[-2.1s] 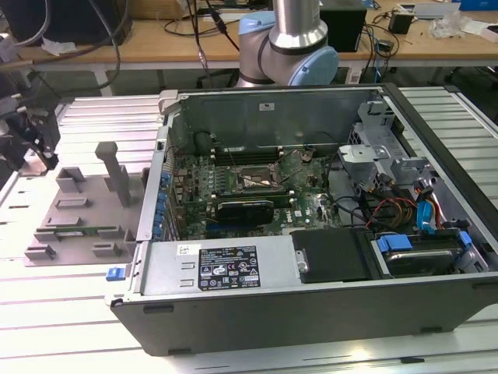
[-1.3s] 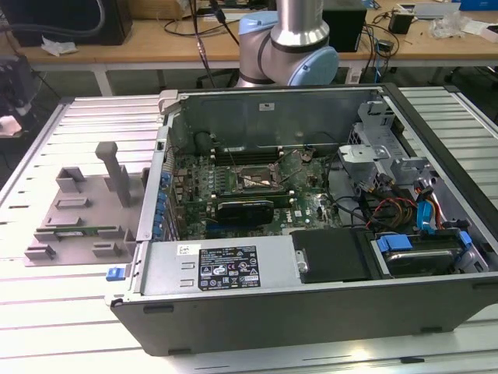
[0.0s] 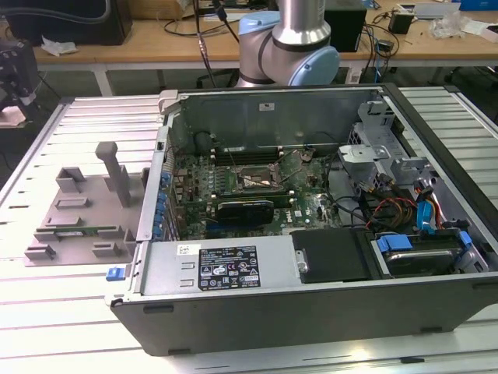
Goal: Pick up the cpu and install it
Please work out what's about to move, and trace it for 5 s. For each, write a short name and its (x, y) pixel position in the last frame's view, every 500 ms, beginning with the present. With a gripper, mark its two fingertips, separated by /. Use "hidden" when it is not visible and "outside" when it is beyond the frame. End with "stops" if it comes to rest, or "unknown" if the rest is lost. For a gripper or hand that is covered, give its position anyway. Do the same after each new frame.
square silver CPU: (9, 118) (17, 118) (26, 118) (37, 117) (51, 116) (70, 115) (84, 114) (97, 114) (113, 113) (128, 112) (143, 112)
gripper: (33, 125)/(1, 126) (40, 125)/(8, 126) (49, 124)/(16, 126) (61, 124)/(28, 125) (74, 123)/(42, 125) (90, 123)/(58, 124) (107, 122)/(75, 123) (118, 122)/(86, 123) (131, 121)/(99, 122) (147, 120)/(115, 122) (167, 119)/(136, 121)

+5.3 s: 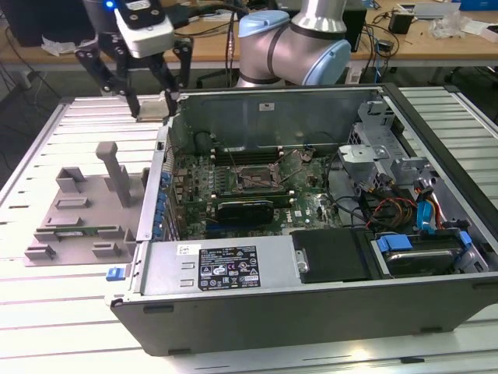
square silver CPU: (153, 111) (176, 110) (191, 109) (209, 109) (221, 109) (230, 108) (240, 108) (241, 112) (246, 118) (250, 123) (253, 128)
gripper: (178, 119)/(147, 120) (195, 118)/(164, 120) (213, 118)/(182, 119) (227, 117)/(196, 118) (240, 117)/(209, 118) (255, 116)/(225, 117) (257, 116)/(226, 117) (258, 120)/(228, 121) (263, 125)/(233, 126) (267, 131)/(238, 132) (269, 136)/(240, 137)

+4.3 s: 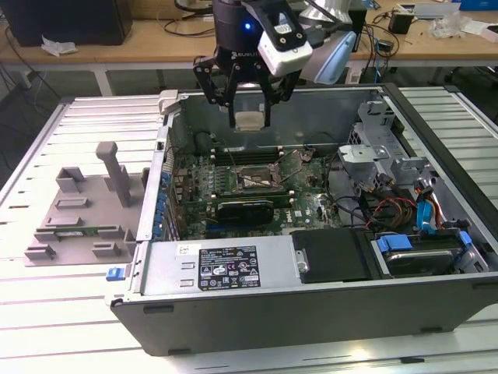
square silver CPU: (249, 121) (252, 126) (254, 131) (256, 136) (257, 140) (259, 144) (260, 149) (259, 153) (259, 156) stops
gripper: (266, 129)/(236, 131) (268, 134)/(239, 135) (270, 138)/(242, 139) (271, 142)/(243, 143) (270, 144)/(244, 145) (271, 147)/(245, 149) (273, 153)/(248, 154) (273, 157)/(248, 159) (272, 160)/(248, 162) stops

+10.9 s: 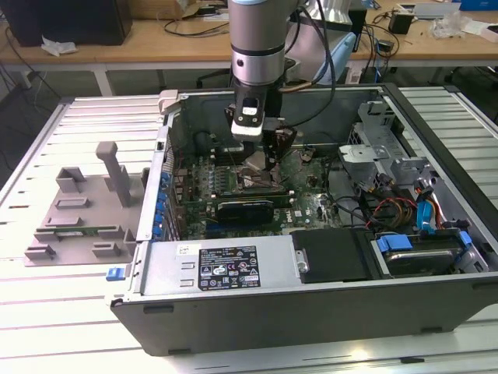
gripper: (269, 171)/(251, 160) (268, 172)/(252, 160) (267, 174)/(253, 161) (266, 175)/(254, 161) (265, 176)/(255, 161) (263, 178)/(257, 162) (262, 179)/(258, 163) (261, 180)/(259, 164) (261, 178)/(258, 162) (260, 180)/(258, 164) (260, 182)/(257, 167)

